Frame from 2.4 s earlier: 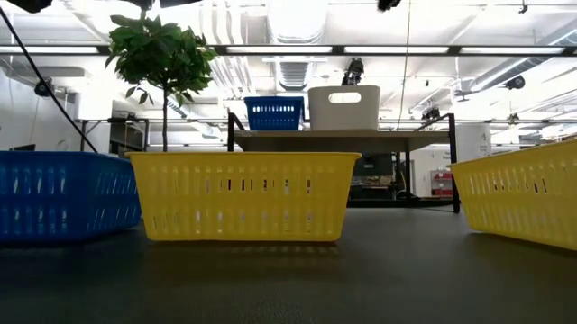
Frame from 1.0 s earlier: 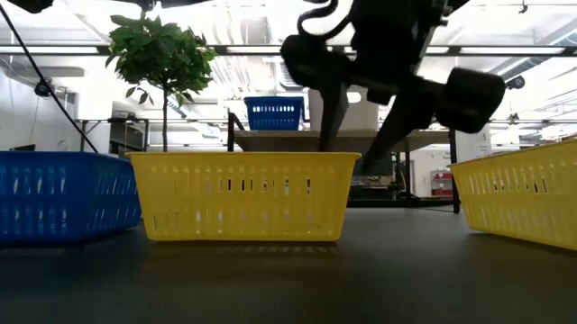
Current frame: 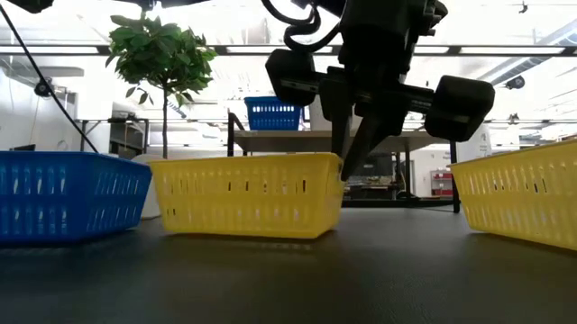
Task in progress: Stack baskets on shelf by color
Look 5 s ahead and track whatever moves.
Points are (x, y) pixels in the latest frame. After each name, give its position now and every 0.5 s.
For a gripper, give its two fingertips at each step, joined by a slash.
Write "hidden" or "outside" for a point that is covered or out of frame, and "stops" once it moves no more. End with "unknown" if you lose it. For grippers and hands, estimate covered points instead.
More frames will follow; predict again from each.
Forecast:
yellow slotted basket: (248, 195) (272, 118) (303, 48) (362, 32) (407, 64) (412, 95) (408, 110) (408, 115) stops
left gripper: outside outside outside outside outside outside outside outside outside (223, 3)/(227, 5) (252, 10)/(262, 12)
right gripper: (336, 176)/(343, 181) (329, 97)/(334, 101) (330, 25)/(334, 29) (371, 14)/(375, 17) (410, 46)/(413, 49) (414, 74)/(417, 77) (409, 93)/(413, 96) (408, 101)/(413, 105) (408, 79)/(413, 83) (395, 45)/(399, 49) (390, 41)/(395, 47)

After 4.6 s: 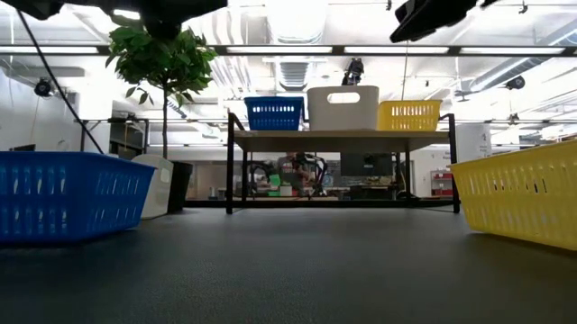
blue slotted basket: (68, 196) (68, 196) (68, 196) (68, 196) (68, 196) (68, 196) (68, 184) (202, 86) (289, 14) (278, 41) (267, 76)
left gripper: (223, 3)/(227, 5) (259, 12)/(271, 13) (218, 56)/(238, 57) (158, 108)/(186, 110) (97, 160)/(134, 163) (92, 194)/(138, 202) (119, 193)/(128, 196) outside outside (277, 43)/(280, 46) (267, 72)/(270, 76)
right gripper: (390, 38)/(395, 42) (390, 42)/(396, 48) (395, 46)/(401, 51) (401, 50)/(407, 55) (407, 54)/(413, 59) (408, 57)/(414, 61) (408, 59)/(415, 64) (412, 63)/(417, 68) (414, 67)/(419, 71) (425, 78)/(428, 84) (426, 81)/(429, 86)

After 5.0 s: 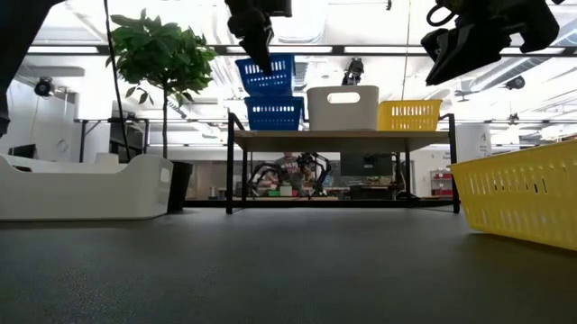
blue slotted basket: (267, 76) (271, 78) (274, 90) (274, 98) (274, 107) stops
white plastic bin: (83, 188) (83, 188) (83, 188) (83, 188) (83, 188) (83, 188) (83, 188) (82, 188) (81, 189) (85, 189) (112, 188)
left gripper: (267, 72)/(270, 76) (271, 76)/(274, 80) (274, 88)/(277, 92) (274, 77)/(277, 79) (275, 65)/(278, 67) (261, 59)/(265, 61) (209, 98)/(214, 100) (159, 142)/(166, 143) (153, 149)/(160, 149) (150, 150)/(160, 149) (167, 126)/(178, 124)
right gripper: (426, 81)/(429, 86) (425, 80)/(429, 85) (425, 80)/(429, 85) (425, 80)/(429, 85) (425, 80)/(429, 85) (425, 80)/(429, 85) (425, 80)/(429, 85) (425, 82)/(429, 86) (425, 86)/(430, 91) (421, 87)/(426, 93) (397, 79)/(403, 84)

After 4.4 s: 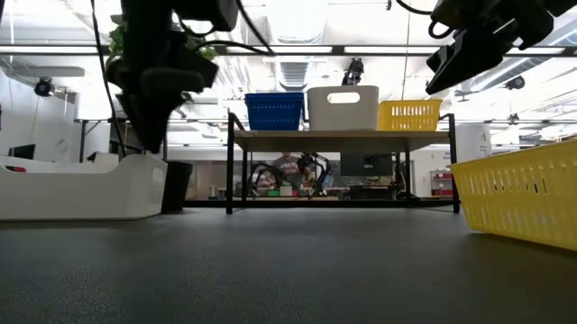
white plastic bin: (79, 189) (106, 188) (133, 188) (155, 187) (155, 187) (162, 178) (186, 177) (226, 158) (265, 92) (293, 60) (313, 62)
left gripper: (147, 155)/(156, 154) (164, 131)/(174, 129) (181, 107)/(192, 104) (199, 75)/(210, 72) (203, 34)/(208, 31) (194, 26)/(200, 23) (193, 22)/(198, 18) (194, 22)/(199, 19) (194, 13)/(200, 10) (195, 7)/(200, 5) (195, 7)/(200, 5)
right gripper: (426, 89)/(430, 95) (402, 81)/(408, 86) (379, 72)/(386, 77) (342, 69)/(352, 72) (263, 93)/(277, 102) (241, 142)/(251, 153) (236, 173)/(243, 181) (256, 141)/(262, 148) (289, 56)/(294, 61) (308, 21)/(313, 25) (318, 34)/(322, 38)

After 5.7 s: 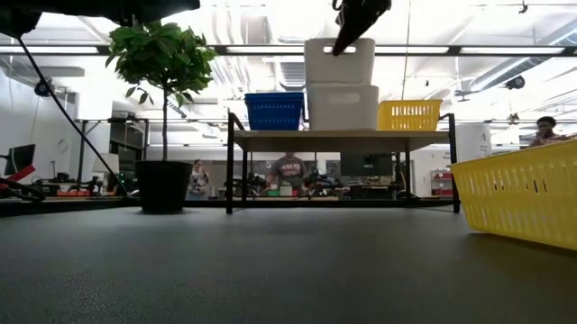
white plastic bin: (340, 65) (341, 73) (341, 81) (343, 86) (343, 86) (343, 87) (343, 90) (343, 93) stops
left gripper: (195, 7)/(200, 5) (195, 7)/(200, 5) (195, 7)/(200, 5) (195, 7)/(200, 5) (195, 7)/(200, 5) (195, 8)/(200, 5) (194, 10)/(200, 7) (194, 11)/(199, 9) (197, 13)/(202, 9) (205, 13)/(210, 8) (213, 13)/(217, 7)
right gripper: (333, 52)/(335, 56) (334, 60)/(337, 64) (335, 68)/(338, 72) (337, 73)/(340, 76) (337, 70)/(340, 73) (335, 55)/(339, 60) (338, 47)/(342, 52) (341, 40)/(345, 44) (366, 37)/(372, 42) (426, 42)/(434, 48) (462, 45)/(472, 51)

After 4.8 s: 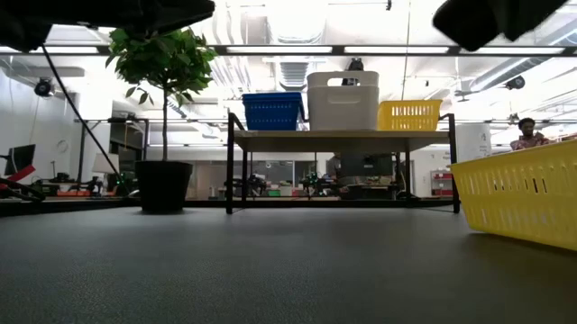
yellow slotted basket: (527, 194) (522, 187) (518, 180) (514, 173) (465, 52) (410, 15) (415, 26) (411, 67) (408, 85) (407, 94) (408, 101)
left gripper: (210, 14)/(215, 7) (216, 12)/(221, 6) (223, 11)/(228, 4) (229, 10)/(235, 3) outside outside outside outside outside outside outside
right gripper: (462, 45)/(472, 51) outside outside outside outside outside (423, 4)/(426, 7) (409, 43)/(413, 47) (402, 63)/(405, 67) (402, 72)/(406, 75) (426, 62)/(431, 66)

